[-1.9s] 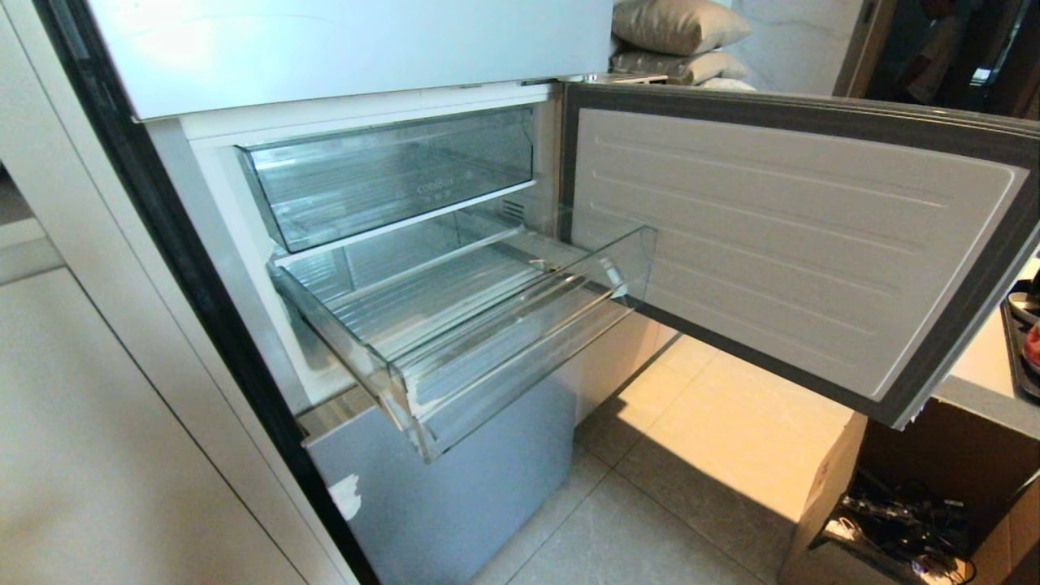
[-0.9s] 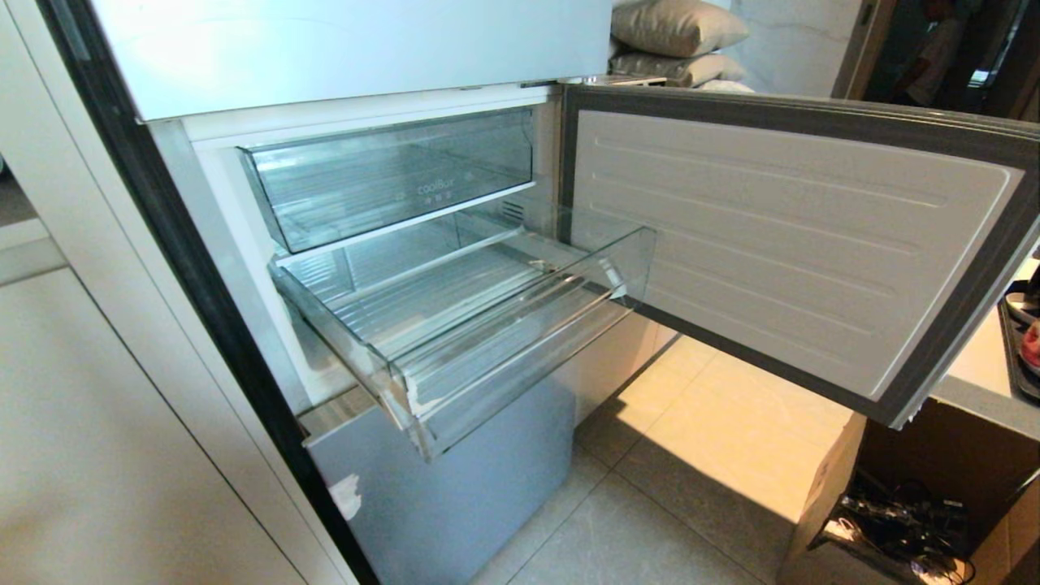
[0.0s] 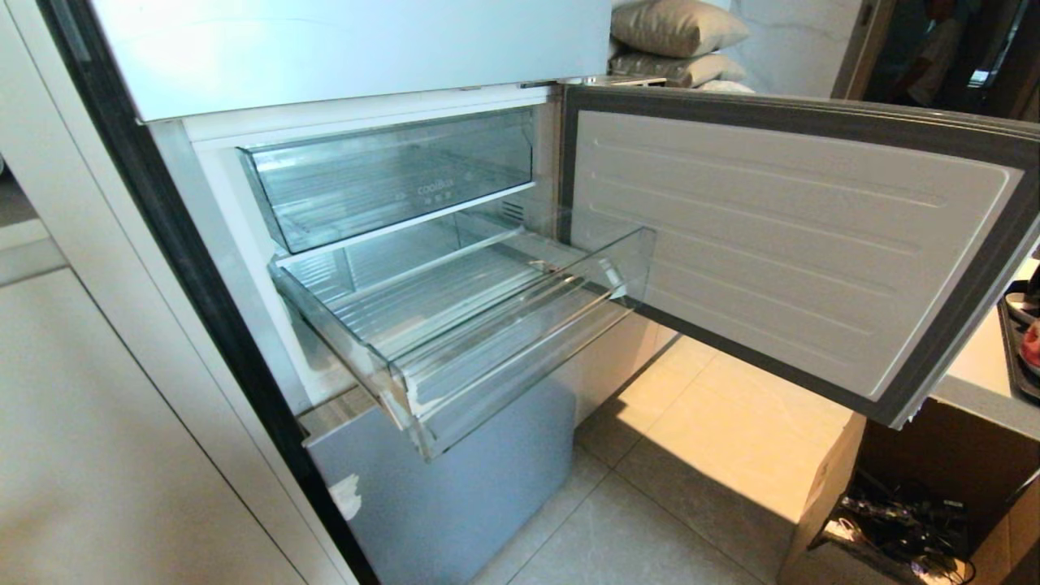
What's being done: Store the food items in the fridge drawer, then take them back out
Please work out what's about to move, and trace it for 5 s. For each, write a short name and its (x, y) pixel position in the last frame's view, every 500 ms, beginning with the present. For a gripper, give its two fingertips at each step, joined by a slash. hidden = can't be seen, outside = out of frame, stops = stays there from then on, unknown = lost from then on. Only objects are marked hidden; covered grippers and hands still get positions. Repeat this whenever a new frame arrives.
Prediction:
orange-red bell pepper: hidden hidden hidden hidden hidden hidden hidden hidden (1016, 479) (848, 268) (715, 237)
clear plastic fridge drawer: (463, 318) (463, 318) (463, 318) (463, 318) (463, 318) (537, 312) (598, 312) (611, 312) stops
robot's right gripper: outside outside outside outside outside outside outside outside (1027, 428)/outside (788, 219)/(833, 220) (658, 199)/(700, 199)

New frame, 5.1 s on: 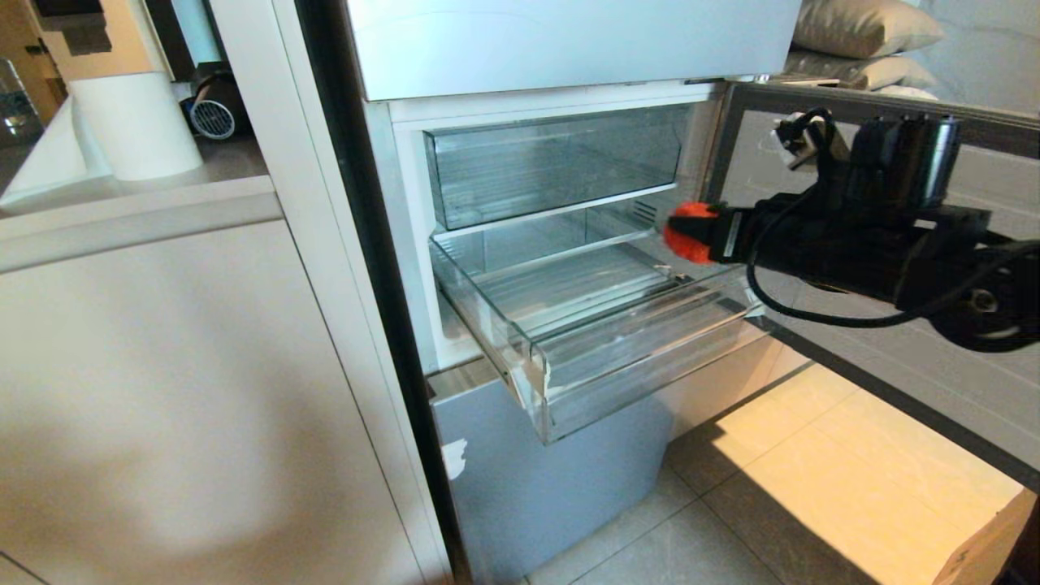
orange-red bell pepper: (697, 232) (651, 230) (635, 231) (625, 235) (622, 256) (628, 287) stops
robot's right gripper: (650, 196)/(691, 197) (605, 196)/(645, 196) (589, 199)/(627, 199) (583, 200)/(620, 199) (577, 212)/(613, 211) (572, 209)/(621, 208) (566, 171)/(627, 173) (611, 107)/(694, 118) (881, 212)/(976, 217) outside outside

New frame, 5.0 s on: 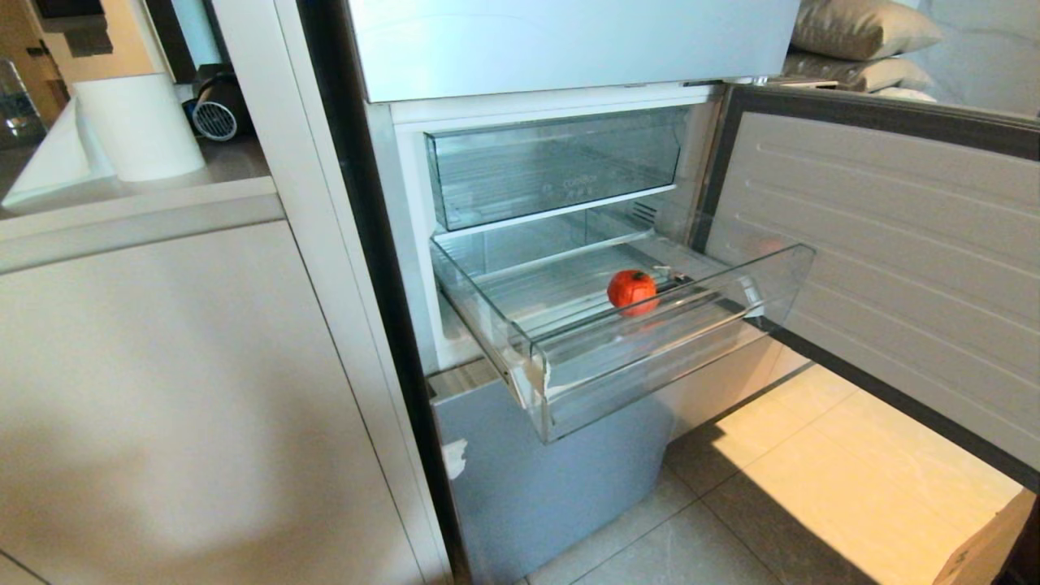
orange-red bell pepper: (632, 292) (631, 292) (585, 294) (475, 297) (422, 299) stops
clear plastic fridge drawer: (611, 312) (610, 312) (556, 316) (425, 325) (361, 331) stops

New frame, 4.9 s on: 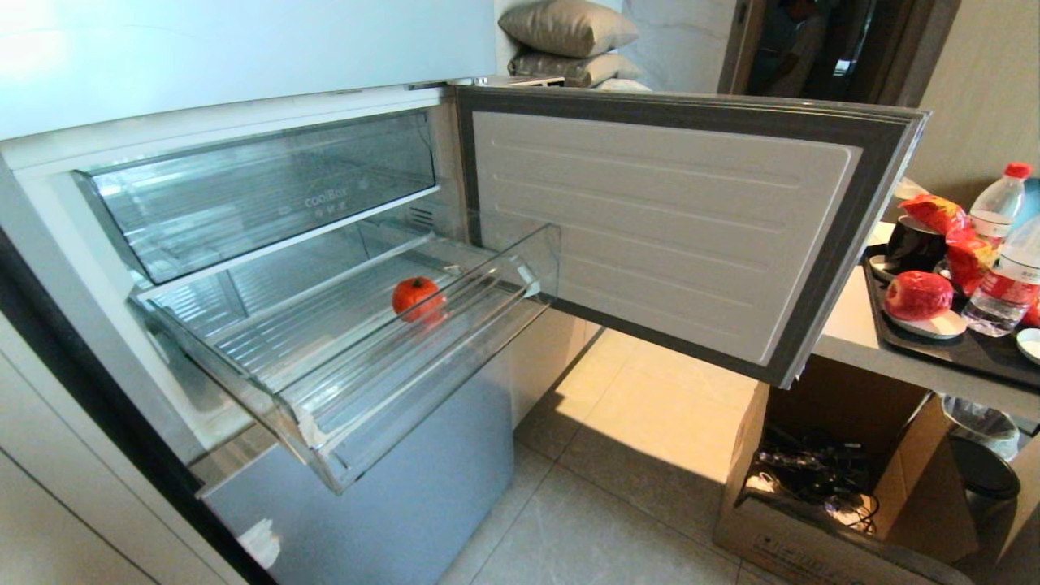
red apple: (916, 296) (916, 296) (916, 296) (916, 296) (916, 296) (916, 296) (918, 294) (924, 289) (948, 276) (999, 257) hidden
robot's right gripper: (1038, 303)/outside outside (976, 231)/outside (911, 216)/(993, 229) (877, 234)/(953, 246) (863, 245)/(936, 258) (853, 258)/(924, 272) (862, 265)/(911, 275) (885, 245)/(935, 254) (976, 226)/outside outside

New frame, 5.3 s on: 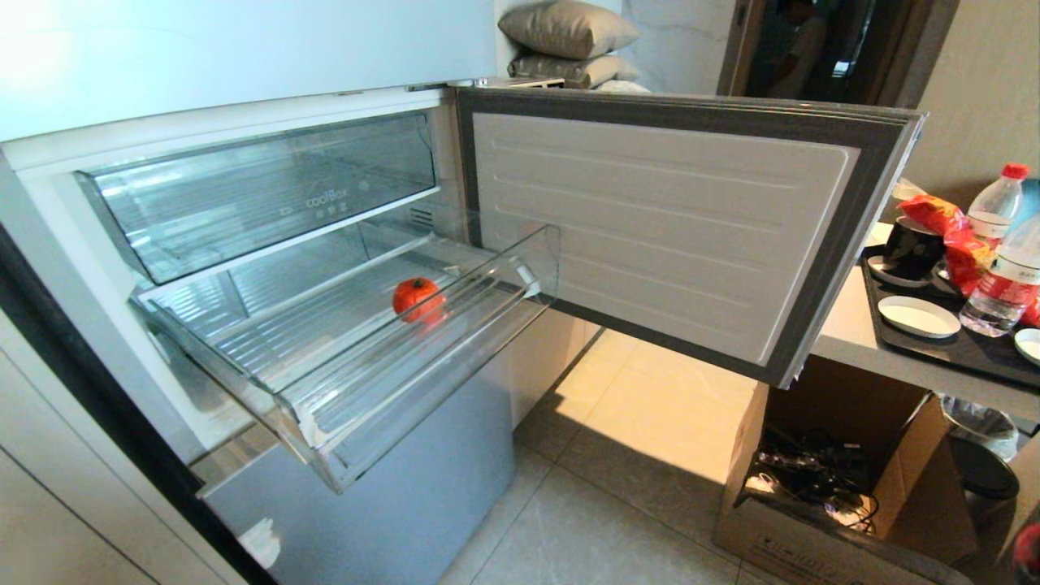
orange-red bell pepper: (418, 301) (418, 301) (420, 300) (451, 297) (575, 292) (667, 303) (748, 312) stops
red apple: (1037, 552) hidden hidden hidden hidden hidden hidden hidden (863, 233) (733, 250) (691, 271)
clear plastic fridge drawer: (354, 333) (354, 333) (357, 332) (396, 327) (544, 314) (650, 321) (743, 327) stops
robot's right gripper: (1007, 536)/outside outside outside outside outside outside outside (1015, 406)/outside (788, 207)/(838, 209) (665, 228)/(705, 228) (641, 262)/(678, 261)

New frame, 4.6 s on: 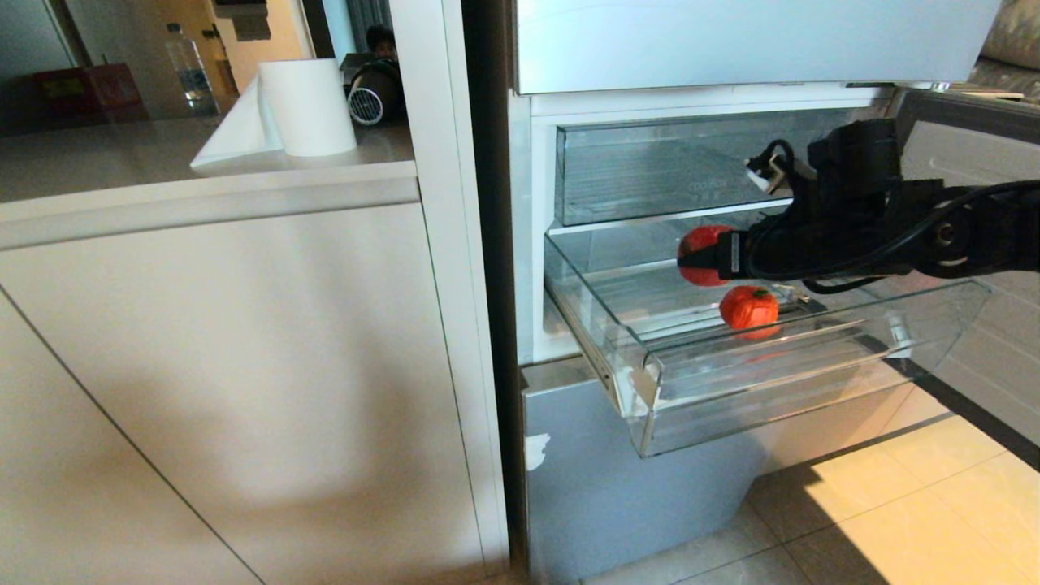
orange-red bell pepper: (748, 312) (748, 312) (748, 312) (748, 312) (748, 312) (748, 312) (748, 312) (723, 292) (678, 258) (658, 242) (658, 242)
red apple: (710, 255) (686, 274) (663, 294) (632, 302) (617, 297) (619, 304) (625, 315) (620, 303) (596, 278) (577, 265) (578, 266)
clear plastic fridge drawer: (743, 327) (743, 327) (743, 327) (743, 327) (743, 327) (743, 327) (743, 327) (723, 307) (687, 273) (670, 258) (670, 258)
robot's right gripper: (658, 238)/(697, 238) (638, 264)/(677, 264) (631, 266)/(681, 266) (649, 228)/(708, 228) (732, 242)/(754, 241) (854, 349)/(856, 349) (801, 389)/(802, 389) (706, 343)/(707, 343) (654, 281)/(655, 281) (647, 275)/(648, 275) (662, 281)/(663, 281)

